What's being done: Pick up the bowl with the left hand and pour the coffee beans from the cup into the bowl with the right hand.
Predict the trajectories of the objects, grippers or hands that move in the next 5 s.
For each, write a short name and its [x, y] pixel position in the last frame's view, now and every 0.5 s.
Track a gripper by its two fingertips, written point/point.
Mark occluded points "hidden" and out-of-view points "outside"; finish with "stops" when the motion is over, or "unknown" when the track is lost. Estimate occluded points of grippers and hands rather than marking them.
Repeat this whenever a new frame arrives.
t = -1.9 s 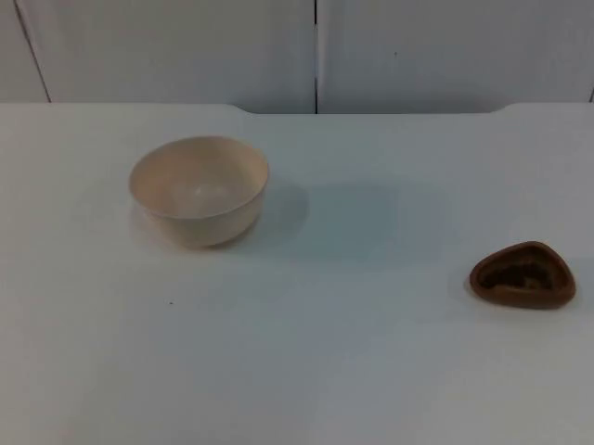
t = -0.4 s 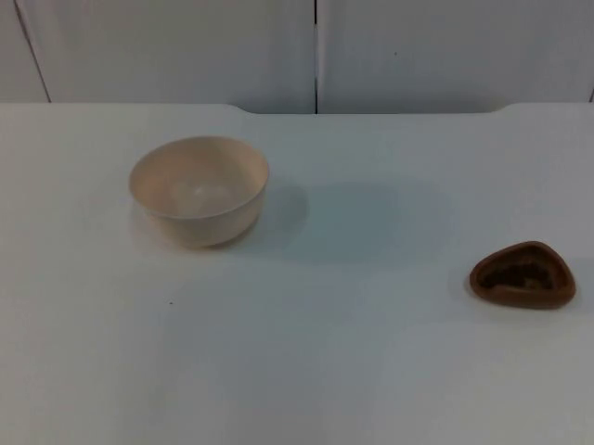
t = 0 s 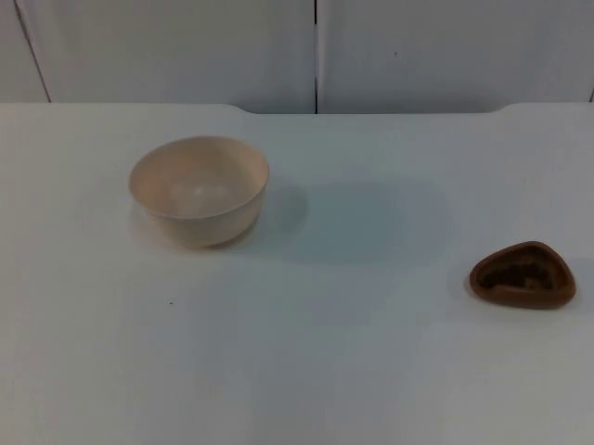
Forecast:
robot's left gripper: outside outside outside/[7, 36] outside/[53, 70] outside/[82, 27] [51, 94]/[142, 76] [85, 137]/[170, 113] [102, 198]/[182, 168] [115, 214]/[186, 171] [118, 217]/[184, 174] [126, 223]/[179, 190]

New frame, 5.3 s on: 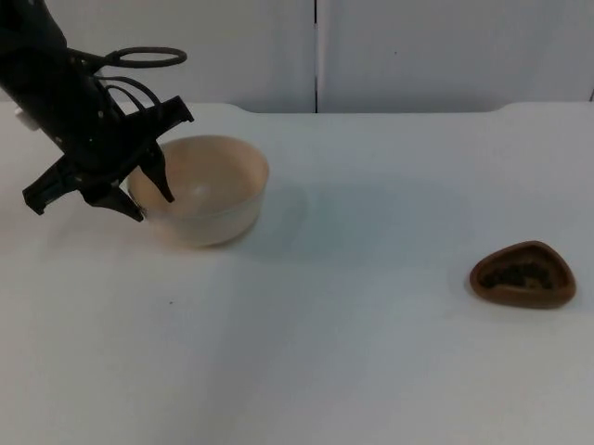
beige bowl: [200, 191] [202, 190] [208, 190] [217, 166] [271, 166] [303, 216] [299, 283] [314, 301] [332, 307] [342, 309] [343, 308]
robot's left gripper: [139, 214]/[166, 197] [141, 213]/[164, 199] [152, 211]/[154, 210] [133, 178]/[134, 178] [200, 167]/[201, 167] [243, 203]/[244, 203] [218, 281]/[220, 281] [246, 305]/[248, 305] [253, 302]/[254, 302] stops

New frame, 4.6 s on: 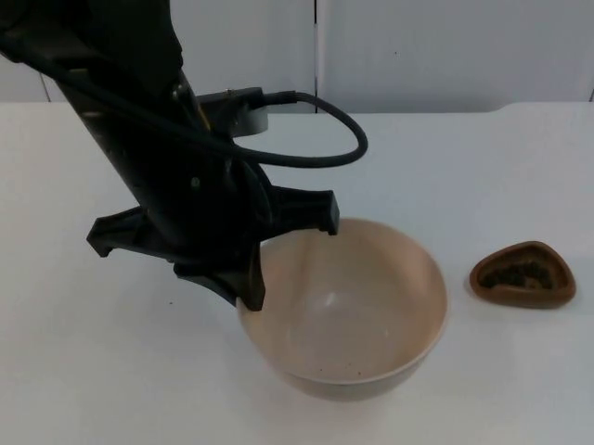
robot's right gripper: outside outside outside outside outside [586, 153]/outside [553, 212]/outside [544, 251]/outside [534, 265]/outside [536, 279]/outside [539, 280]/outside

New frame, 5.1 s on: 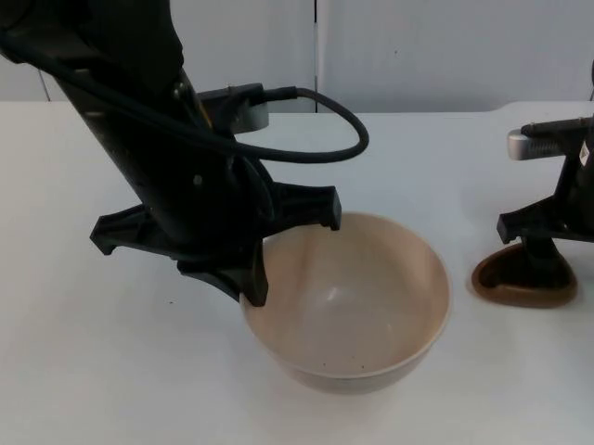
brown wooden cup: [525, 275] [530, 274] [534, 274] [535, 274] [537, 274] [537, 271] [538, 250] [556, 200] [563, 176] [571, 151] [563, 129]
coffee beans: [520, 276] [523, 275] [527, 275] [528, 275] [530, 275] [529, 272] [529, 253] [546, 204] [551, 182] [557, 160] [545, 141]
robot's right gripper: [539, 280]/outside [542, 280]/outside [547, 280]/[588, 275] [552, 279]/[582, 276] [557, 279]/[576, 277] [558, 279]/[576, 277] [562, 261]/[574, 259] outside outside outside outside

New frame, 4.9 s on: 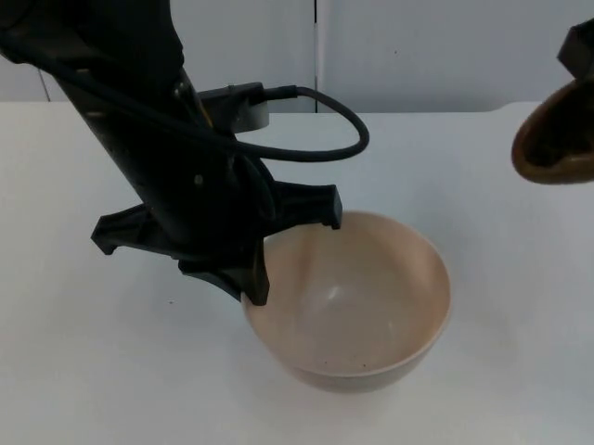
brown wooden cup: [577, 132] [507, 121] [472, 111] [463, 85] [457, 49] [445, 25] [435, 8] [422, 3] [408, 0] stops
coffee beans: [562, 143] [478, 136] [445, 131] [439, 113] [432, 85] [422, 64] [418, 48] [376, 173] [325, 335] [333, 338] [338, 339]
robot's right gripper: outside [528, 115]/[544, 109] [484, 95]/[497, 84] [472, 45]/[484, 30] [485, 7]/outside outside outside outside outside outside outside

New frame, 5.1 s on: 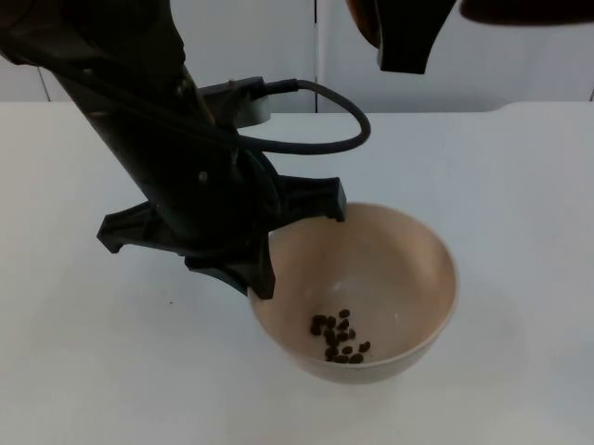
beige bowl: [354, 293] [354, 293] [354, 293] [354, 293] [354, 292] [354, 291] [354, 288] [330, 277] [265, 247] [230, 293] [227, 291]
brown wooden cup: [407, 0] [408, 0] [407, 0] [407, 0] [432, 1] [474, 49] [497, 91] [511, 82] [512, 75] [440, 166] [411, 217]
coffee beans: [338, 338] [343, 334] [341, 337] [341, 337] [341, 337] [341, 336] [342, 333] [319, 321] [257, 287] [226, 329] [227, 327]
robot's left gripper: [266, 291]/[267, 291] [266, 291]/[267, 291] [266, 291]/[267, 291] [266, 290]/[267, 290] [266, 290]/[267, 290] [266, 290]/[267, 290] [267, 288]/[268, 288] [260, 281]/[261, 281] [190, 249]/[191, 249] [158, 298]/[159, 298] [158, 303]/[159, 302]
robot's right gripper: outside outside outside outside outside [480, 10]/outside [514, 63]/[526, 50] [534, 80]/[547, 72] [537, 71]/[550, 66] [464, 160]/[476, 156] [433, 212]/[444, 208]

